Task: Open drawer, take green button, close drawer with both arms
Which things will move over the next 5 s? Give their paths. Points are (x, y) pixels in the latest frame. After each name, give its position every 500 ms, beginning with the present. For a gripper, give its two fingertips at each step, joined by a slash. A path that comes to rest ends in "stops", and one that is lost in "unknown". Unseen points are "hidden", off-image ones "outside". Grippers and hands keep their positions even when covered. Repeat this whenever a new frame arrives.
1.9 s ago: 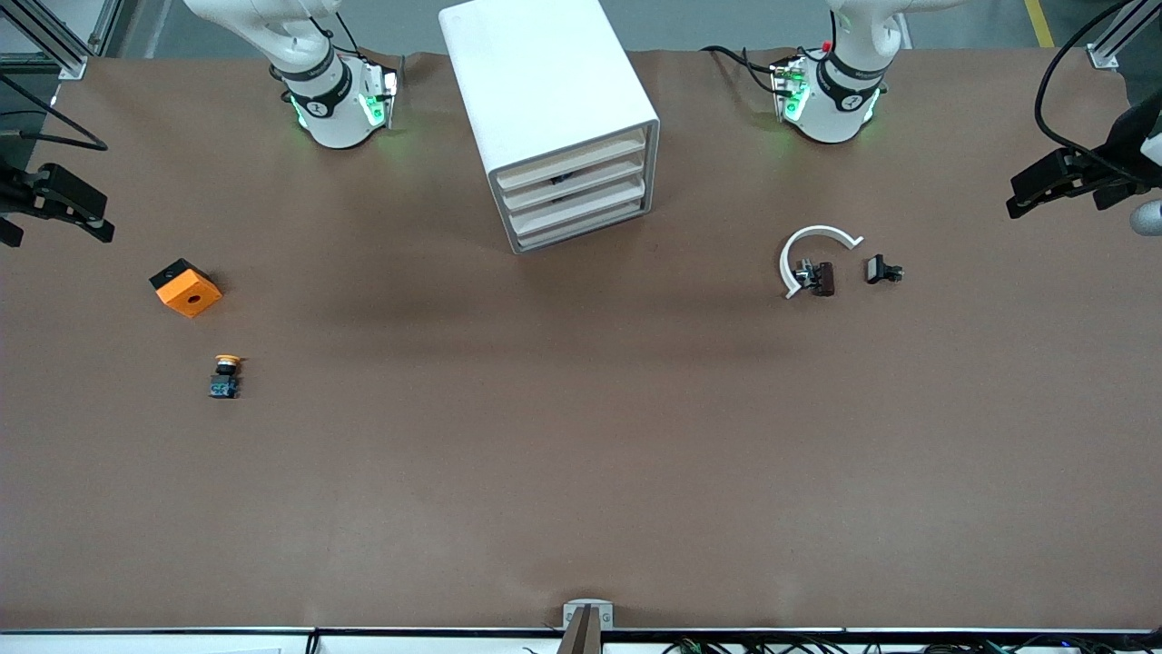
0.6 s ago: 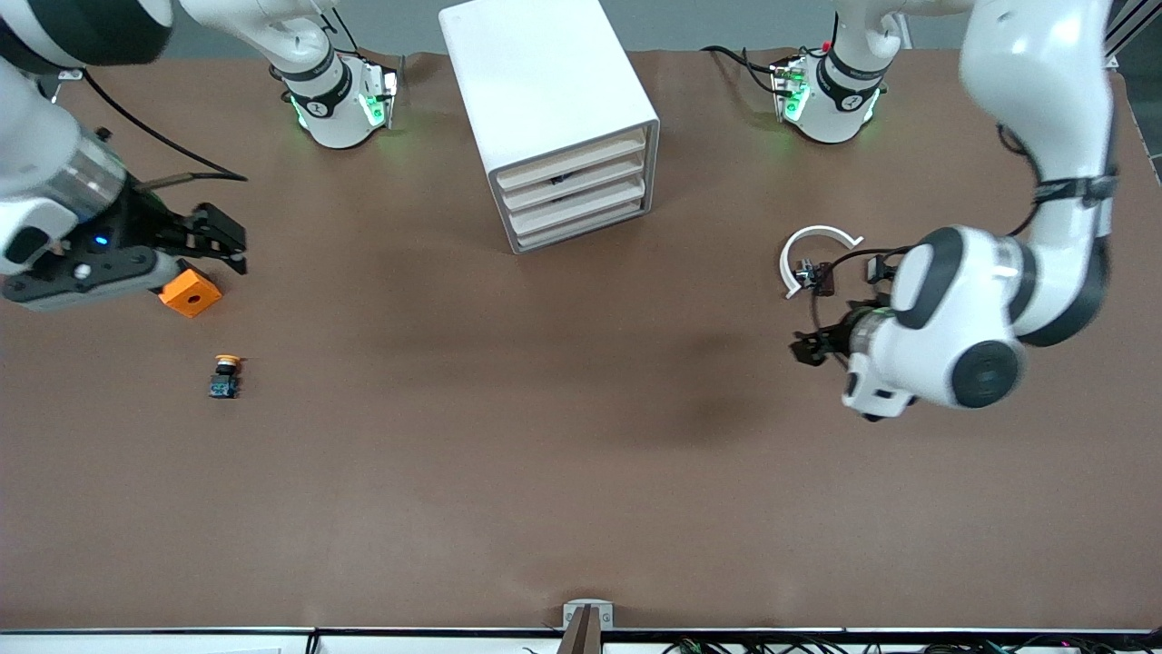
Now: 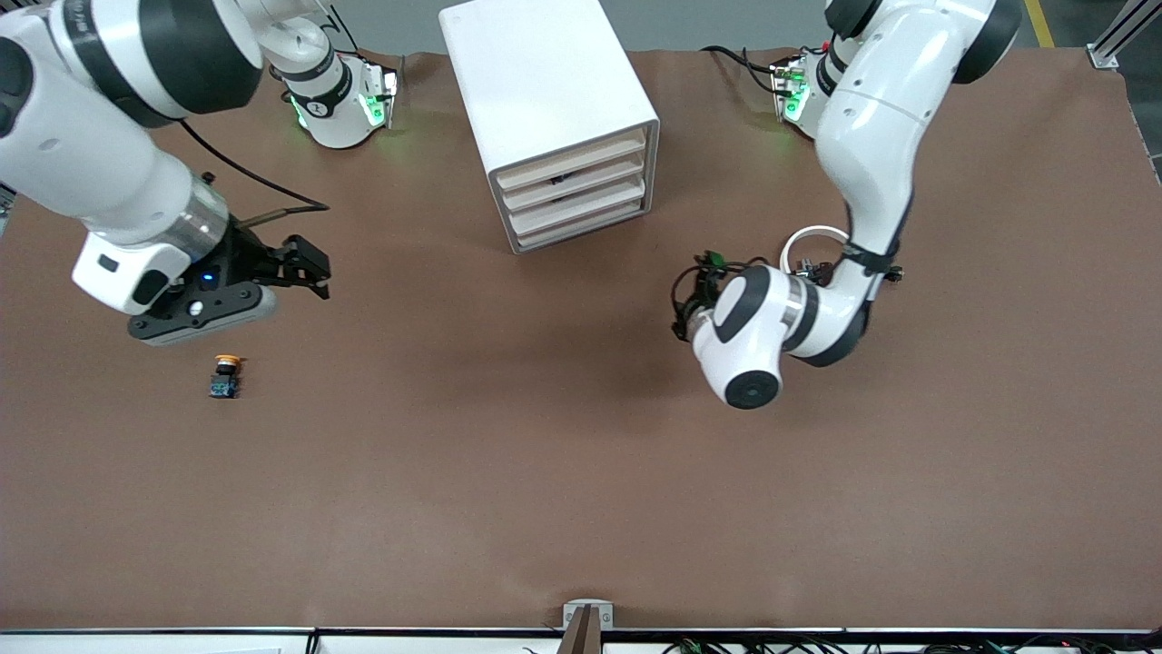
white drawer: (566, 184) (566, 184) (566, 184) (566, 184) (570, 190) (581, 210) (596, 234) (603, 253) stops
green button: hidden hidden hidden hidden hidden (585, 222) (601, 250) (610, 271) stops
robot's left gripper: (678, 301)/(697, 259) (625, 270)/(628, 233) (594, 237)/(591, 215) (587, 224)/(584, 209) (580, 209)/(579, 204) (599, 249)/(598, 244) (616, 281)/(616, 275) (635, 305)/(635, 292) (665, 343)/(670, 300) (764, 397)/(768, 339) (851, 380)/(882, 328)
robot's right gripper: (254, 314)/(323, 293) (327, 310)/(394, 299) (369, 298)/(432, 306) (388, 300)/(449, 311) (398, 290)/(456, 308) (446, 261)/(498, 290) (524, 241)/(569, 273) (576, 232)/(618, 262) (577, 246)/(617, 276) (576, 261)/(610, 296) (581, 261)/(615, 295)

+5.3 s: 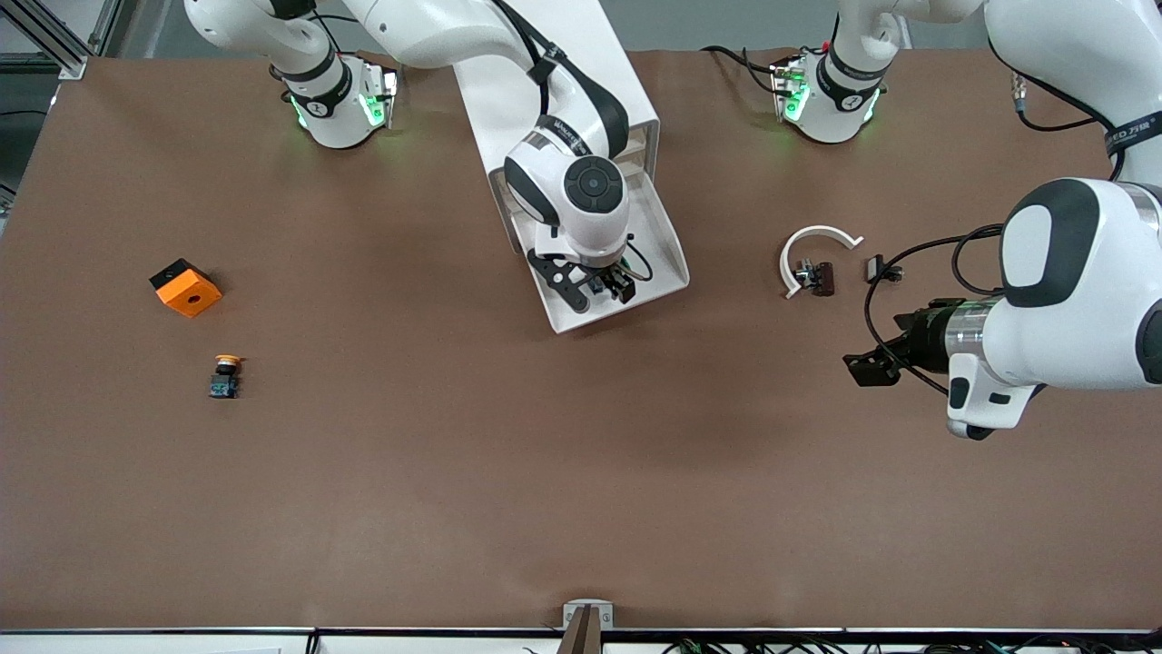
white drawer: (599, 256) (599, 256) (599, 256) (599, 256) (599, 256) (599, 256) (598, 254) (592, 241) (585, 229) (576, 205) (568, 186)
green button: (608, 280) (608, 280) (608, 280) (596, 284) (529, 300) (407, 318) (321, 333) (307, 342) (294, 352) (300, 356) (324, 357)
robot's left gripper: (849, 362)/(895, 324) (838, 353)/(890, 323) (846, 340)/(906, 318) (847, 345)/(908, 325) (802, 356)/(861, 339) (695, 365)/(749, 349) (642, 366)/(689, 351) (623, 330)/(669, 319) (598, 299)/(643, 288) (576, 263)/(620, 250) (562, 237)/(603, 220)
robot's right gripper: (581, 260)/(615, 294) (580, 262)/(613, 295) (589, 274)/(603, 288) (577, 280)/(593, 295) (504, 294)/(524, 308) (373, 318)/(400, 323) (300, 360)/(326, 359) (289, 369)/(312, 366) (274, 369)/(296, 368) (285, 368)/(306, 367) (313, 369)/(334, 367)

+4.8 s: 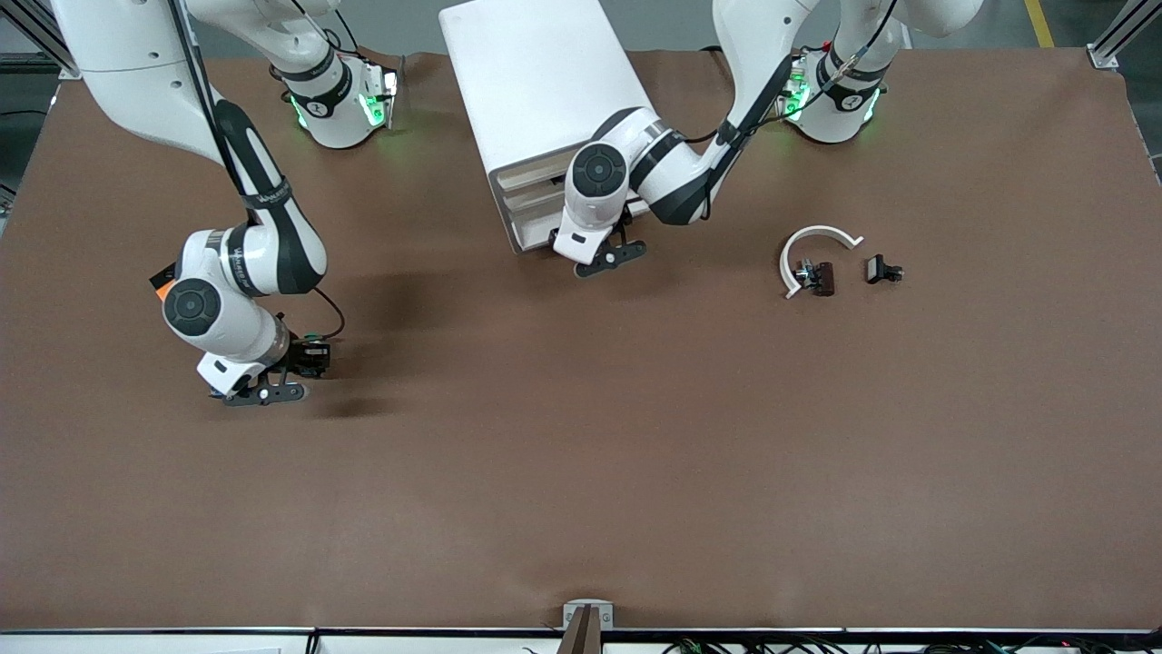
green button: (312, 356) (341, 358) stops
robot's left gripper: (566, 246)/(608, 230) (557, 230)/(599, 214) (553, 225)/(596, 210) (580, 281)/(626, 260) (715, 371)/(764, 342) (858, 365)/(916, 340) (946, 332)/(1010, 311) (963, 298)/(1033, 282) (997, 241)/(1075, 236) (1004, 208)/(1083, 203) (999, 207)/(1077, 202)
robot's right gripper: (297, 370)/(318, 367) (327, 368)/(348, 366) (328, 370)/(348, 368) (309, 373)/(350, 371) (255, 342)/(312, 339) (191, 279)/(257, 278) (109, 227)/(184, 223) (78, 219)/(156, 215) stops

